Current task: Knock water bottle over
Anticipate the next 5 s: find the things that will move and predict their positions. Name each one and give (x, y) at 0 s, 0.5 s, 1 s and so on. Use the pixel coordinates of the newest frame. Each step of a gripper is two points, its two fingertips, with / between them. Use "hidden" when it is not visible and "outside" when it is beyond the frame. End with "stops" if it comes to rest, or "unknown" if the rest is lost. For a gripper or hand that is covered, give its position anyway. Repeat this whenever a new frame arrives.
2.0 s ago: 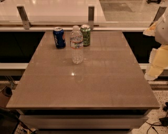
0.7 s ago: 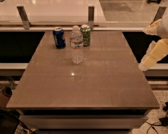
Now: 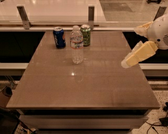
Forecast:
robot gripper with yellow fingers: (123, 65)/(135, 30) (108, 58)/(125, 26) (99, 52)/(119, 23) (94, 50)/(114, 22) (91, 51)/(113, 24) (86, 54)/(107, 30) (82, 55)/(103, 34) (78, 55)/(100, 35) (75, 54)/(96, 35) (72, 53)/(93, 35) (69, 52)/(88, 36)

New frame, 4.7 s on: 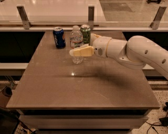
clear plastic water bottle: (77, 46) (77, 46) (76, 46) (75, 46) (74, 47) (75, 45) (77, 44) (81, 44) (84, 45) (84, 49) (83, 53)
robot gripper with yellow fingers: (71, 53)/(92, 35) (69, 51)/(86, 36) (69, 49)/(82, 38) (70, 46)/(78, 39) (69, 46)/(77, 40) (70, 45)/(78, 38) (72, 44)/(80, 37) (74, 44)/(83, 37) (77, 44)/(85, 38) (77, 49)/(84, 42) (76, 53)/(81, 46)

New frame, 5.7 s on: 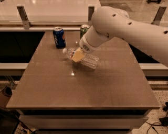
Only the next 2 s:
clear plastic water bottle: (81, 58) (79, 58) (78, 58) (79, 57) (80, 54)
robot gripper with yellow fingers: (74, 60)/(78, 52) (71, 61)/(76, 52) (71, 62)/(75, 53) (69, 63)/(76, 51) (66, 68)/(78, 46)

